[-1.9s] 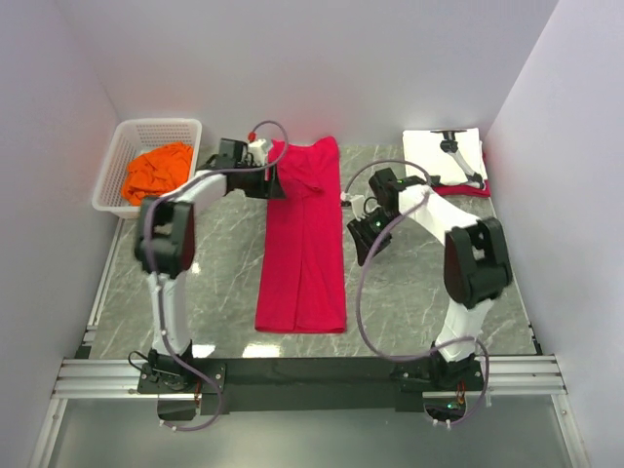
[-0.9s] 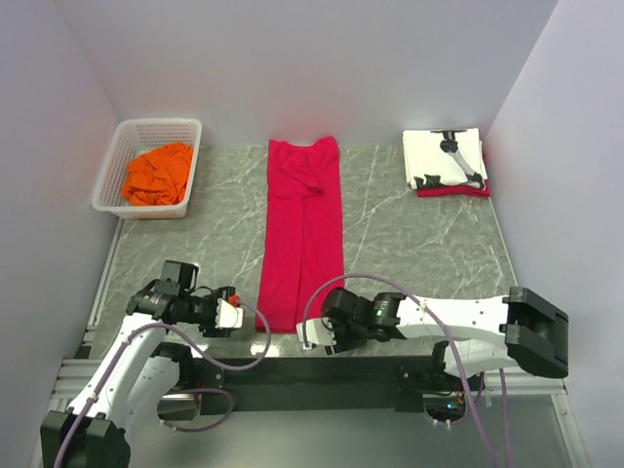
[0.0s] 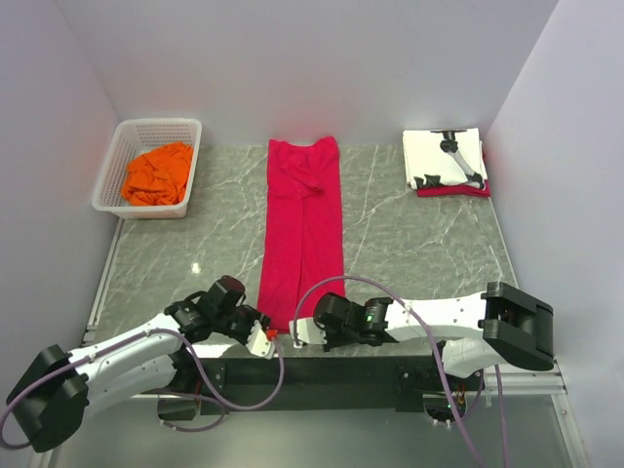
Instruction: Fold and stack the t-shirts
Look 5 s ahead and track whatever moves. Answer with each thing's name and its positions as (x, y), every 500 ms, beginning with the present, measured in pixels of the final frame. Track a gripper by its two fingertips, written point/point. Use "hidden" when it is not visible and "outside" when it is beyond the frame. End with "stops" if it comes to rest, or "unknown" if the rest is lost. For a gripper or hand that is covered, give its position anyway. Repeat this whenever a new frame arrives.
crimson t-shirt: (302, 238) (302, 238) (301, 242) (301, 243) (301, 244) (301, 244) (301, 244) (301, 241) (301, 230) (302, 220) (302, 212)
robot's left gripper: (269, 322)/(265, 332) (269, 325)/(269, 325) (269, 328)/(269, 328) (268, 329)/(268, 329) (267, 330)/(267, 330) (266, 331)/(266, 331) (266, 332)/(266, 332) (266, 331)/(266, 331) (269, 303)/(269, 303) (267, 261)/(267, 261) (270, 224)/(270, 224)
robot's right gripper: (336, 330)/(336, 330) (342, 332)/(342, 332) (345, 332)/(345, 332) (348, 345)/(345, 334) (342, 345)/(340, 337) (341, 343)/(338, 329) (338, 347)/(335, 332) (334, 335)/(334, 335) (341, 307)/(341, 307) (338, 259)/(338, 259) (335, 228)/(335, 228)

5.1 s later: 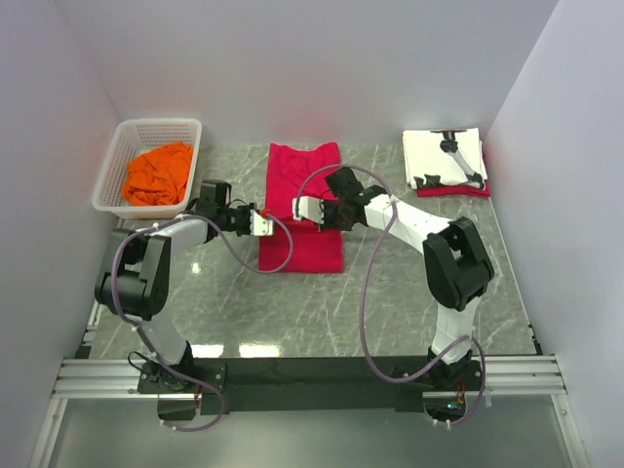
crimson t-shirt: (302, 210) (302, 207) (301, 206) (301, 206) (302, 207) (309, 221) (308, 222) (308, 222) (309, 227) (310, 242) (311, 259)
robot's left gripper: (270, 220)/(270, 220) (272, 213)/(272, 213) (265, 195)/(266, 204) (258, 214)/(261, 221) (271, 248)/(273, 249) (268, 257)/(271, 260) (266, 277)/(266, 293) (271, 273)/(270, 288) (272, 281)/(272, 281) (267, 294)/(267, 294) (264, 301)/(264, 301)
robot's right gripper: (334, 223)/(334, 223) (332, 216)/(332, 216) (334, 213)/(336, 202) (329, 220)/(331, 217) (326, 258)/(328, 257) (339, 277)/(344, 273) (350, 292)/(352, 279) (347, 285)/(348, 275) (348, 283)/(348, 283) (353, 294)/(353, 294) (358, 297)/(358, 297)

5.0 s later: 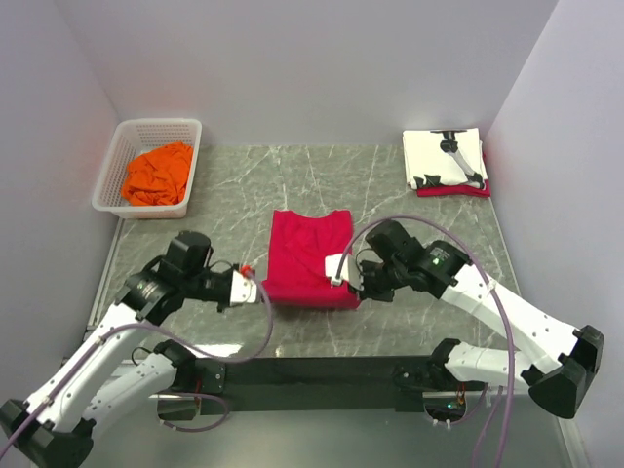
crimson t-shirt: (311, 260) (309, 252) (309, 258) (309, 299) (304, 308) (304, 308) (304, 308) (304, 302) (304, 298) (304, 294) (304, 287)
robot's left gripper: (266, 297)/(266, 297) (269, 216)/(269, 216) (276, 220)/(276, 220) (267, 265)/(268, 266) (284, 259)/(284, 271) (305, 268)/(303, 280) (308, 275)/(308, 275) (308, 262)/(308, 262) (309, 259)/(309, 259) (310, 254)/(310, 254) (312, 254)/(312, 255)
robot's right gripper: (360, 294)/(360, 294) (356, 232)/(356, 232) (350, 230)/(350, 230) (346, 276)/(346, 273) (325, 231)/(327, 228) (307, 261)/(310, 260) (305, 270)/(306, 270) (304, 277)/(304, 277) (305, 277)/(305, 277) (304, 277)/(305, 277) (324, 241)/(329, 240)

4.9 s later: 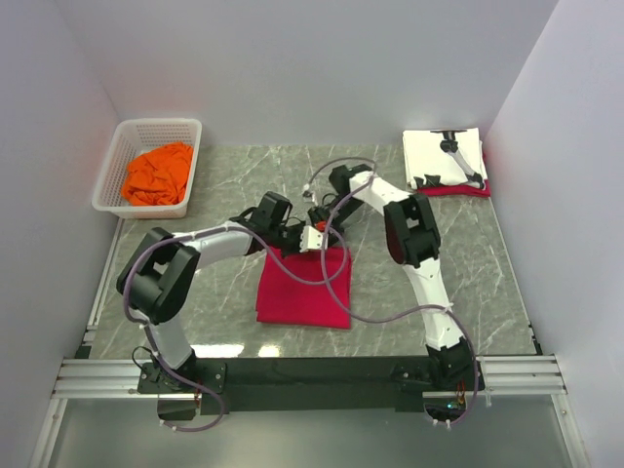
crimson t-shirt: (304, 287) (304, 287) (304, 287) (310, 266) (311, 262) (311, 259) (310, 249) (311, 244) stops
robot's left gripper: (312, 250)/(312, 250) (305, 230)/(306, 238) (289, 249)/(291, 249) (281, 227)/(283, 226) (295, 242)/(297, 241) (284, 235)/(285, 234) (293, 270)/(294, 269) (293, 251)/(294, 251) (293, 272)/(294, 272) (291, 234)/(295, 240) (334, 277)/(334, 289)
robot's right gripper: (313, 254)/(317, 254) (352, 222)/(358, 221) (320, 258)/(324, 260) (335, 218)/(338, 219) (319, 246)/(322, 248) (331, 244)/(335, 246) (319, 271)/(321, 274) (324, 258)/(327, 259) (325, 273)/(327, 275) (354, 255)/(359, 256) (370, 248)/(381, 256)

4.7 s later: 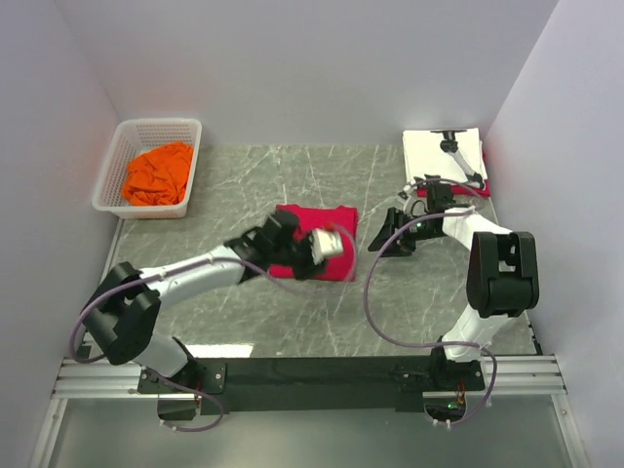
crimson t-shirt: (312, 242) (312, 242) (314, 241) (318, 240) (320, 242) (325, 239) (331, 236) (350, 213) (381, 178) (400, 159) (414, 143)
robot's left gripper: (323, 259)/(326, 270) (339, 274)/(338, 286) (346, 271)/(346, 271) (355, 257)/(355, 257) (357, 255)/(357, 255) (360, 244)/(360, 244) (360, 239)/(360, 240) (304, 197)/(316, 210) (274, 203)/(296, 218) (269, 211)/(291, 225) (269, 213)/(291, 228)
robot's right gripper: (368, 249)/(378, 254) (370, 248)/(381, 255) (367, 245)/(378, 256) (354, 227)/(365, 244) (346, 218)/(354, 238) (346, 211)/(352, 226) (348, 216)/(348, 216) (362, 189)/(362, 189) (391, 146)/(391, 146) (402, 126)/(402, 126) (412, 109)/(412, 109)

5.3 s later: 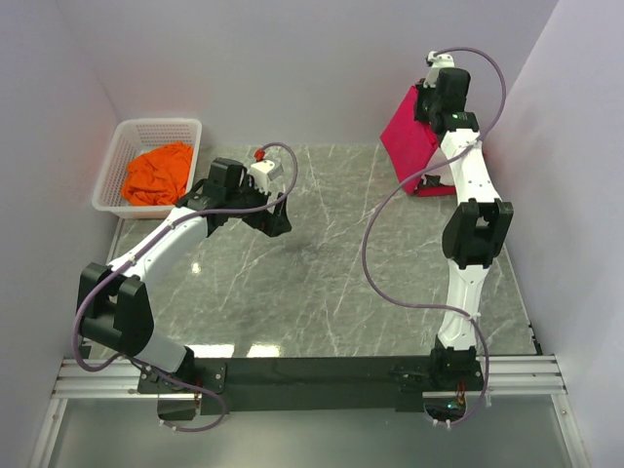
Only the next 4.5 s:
crimson t-shirt: (417, 140) (431, 141) (436, 148) (439, 154) (441, 156) (445, 155) (446, 156) stops
robot's left gripper: (269, 213)/(291, 228) (270, 215)/(291, 229) (272, 220)/(293, 233) (276, 218)/(296, 231) (277, 218)/(297, 230) (278, 217)/(298, 229) (275, 215)/(296, 228) (259, 198)/(283, 210) (245, 172)/(270, 178) (230, 223)/(255, 232)
robot's right gripper: (417, 107)/(417, 107) (439, 107)/(439, 107) (454, 120)/(454, 120) (468, 128)/(468, 128) (471, 136)/(471, 136) (477, 138)/(477, 138) (483, 144)/(494, 141) (493, 107)/(519, 107) (430, 138)/(458, 136) (378, 217)/(403, 210)

